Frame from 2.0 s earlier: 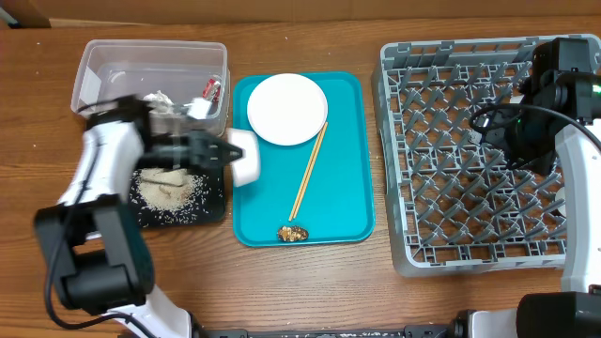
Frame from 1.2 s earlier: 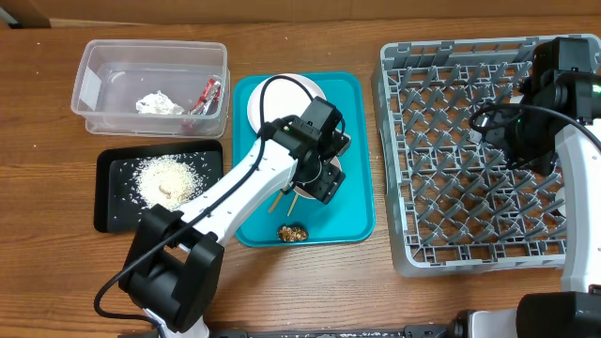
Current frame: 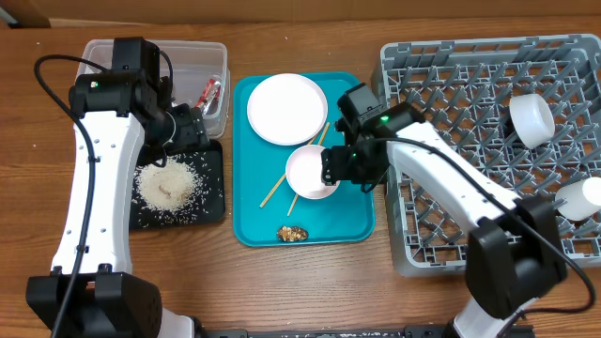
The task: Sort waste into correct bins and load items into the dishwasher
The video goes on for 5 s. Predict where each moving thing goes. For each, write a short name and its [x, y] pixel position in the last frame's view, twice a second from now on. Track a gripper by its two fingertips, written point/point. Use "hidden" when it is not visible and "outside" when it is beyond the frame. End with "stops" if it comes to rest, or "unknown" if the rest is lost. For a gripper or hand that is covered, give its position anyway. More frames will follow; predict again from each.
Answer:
small pale pink bowl: [313, 172] [313, 172] [313, 172] [322, 179] [396, 75] [563, 21] [531, 54] [495, 75] [463, 77] [462, 76] [467, 74]
robot's right gripper: [325, 180]/[357, 180] [330, 179]/[347, 180] [334, 180]/[342, 180] [348, 187]/[348, 187] [456, 81]/[456, 81] [581, 51]/[581, 52] [538, 76]/[539, 76] [494, 106]/[504, 107] [471, 110]/[501, 117] [443, 193]/[448, 194] [423, 175]/[426, 176]

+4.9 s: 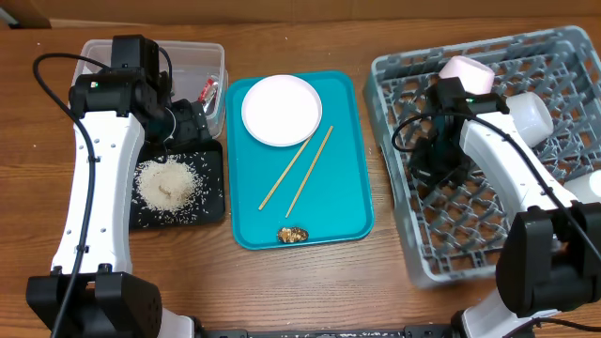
round pale pink plate: [282, 111] [282, 111] [282, 111] [282, 111] [282, 111] [282, 111] [282, 111] [282, 111] [282, 111] [286, 120] [416, 58]
wooden chopstick: [288, 170] [288, 170] [288, 170] [288, 170] [288, 170] [288, 170] [288, 170] [288, 170] [287, 170] [299, 177] [298, 177]
black tray with rice: [160, 185] [160, 185] [160, 185] [159, 178] [158, 165] [158, 161] stops
robot's left gripper: [167, 149]/[207, 134] [166, 149]/[207, 134] [165, 189]/[183, 180] [170, 233]/[170, 232] [162, 216]/[164, 214] [156, 209]/[161, 205] [150, 189]/[177, 166] [153, 192]/[181, 168] stops
robot's right gripper: [424, 177]/[428, 179] [424, 177]/[428, 179] [434, 142]/[438, 144] [439, 144]/[443, 145] [439, 146]/[443, 147] [436, 146]/[447, 149] [370, 107]/[395, 109] [313, 100]/[338, 98] [317, 120]/[332, 120] [328, 115]/[328, 115] [450, 36]/[450, 36]

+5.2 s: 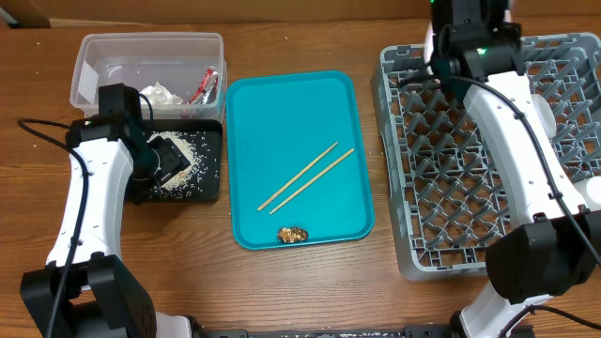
round pale pink plate: [468, 33] [483, 63] [460, 84] [449, 102] [440, 105] [442, 105] [478, 57] [497, 63] stops
robot's right gripper: [509, 40]/[509, 40] [516, 77]/[516, 77] [490, 80]/[490, 80] [463, 102]/[486, 101] [448, 107]/[463, 108] [406, 134]/[406, 134] [474, 104]/[474, 104] [474, 106]/[474, 106] [458, 88]/[479, 100] [502, 56]/[509, 92] [503, 55]/[500, 95]

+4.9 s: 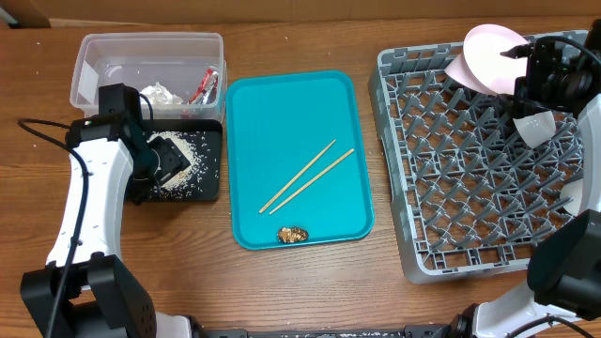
small pale pink bowl: [470, 75] [470, 75] [470, 75] [470, 75] [470, 75] [470, 75] [472, 73] [477, 69] [482, 66] hidden hidden
round pale pink plate: [501, 62] [501, 62] [501, 62] [501, 62] [501, 62] [501, 62] [501, 57] [502, 54] [498, 52] [492, 46] [494, 45]
robot's right gripper: [502, 55]/[500, 94] [507, 59]/[502, 100] [510, 68]/[506, 110] [510, 75]/[505, 116] [502, 71]/[498, 111] [502, 76]/[499, 111] [493, 93]/[492, 110] [494, 93]/[493, 104] [492, 93]/[491, 95] [497, 91]/[497, 92] [528, 89]/[528, 89]

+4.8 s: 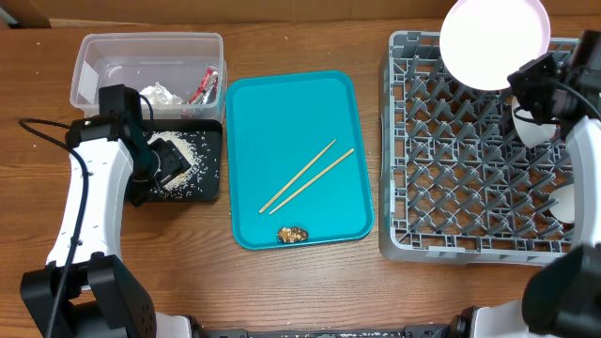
round pale pink plate: [495, 39] [494, 54] [493, 68] [490, 83] [480, 98] [471, 112] [469, 118] stops
robot's right gripper: [515, 80]/[515, 81] [553, 109]/[553, 109] [558, 100]/[558, 100] [528, 111]/[528, 111] [479, 111]/[519, 124] [461, 104]/[508, 118] [432, 188]/[443, 191] [424, 227]/[435, 231] [426, 241]/[438, 246] [429, 242]/[443, 248] [398, 141]/[423, 153]

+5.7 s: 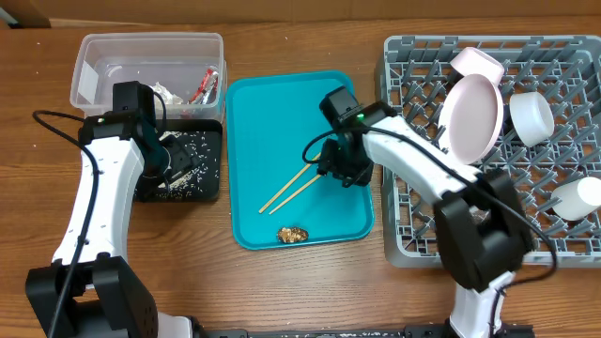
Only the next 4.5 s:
wooden chopstick: [312, 181] [313, 183] [315, 185] [315, 186] [314, 187] [314, 187] [324, 174] [335, 160] [398, 162] hidden
robot's right gripper: [325, 174]/[348, 181] [325, 170]/[347, 178] [313, 181]/[337, 188] [329, 188]/[344, 191] [317, 182]/[323, 184] [315, 184]/[320, 185] [314, 182]/[314, 182] [331, 160]/[331, 160] [409, 155]/[410, 155] [406, 174]/[410, 174]

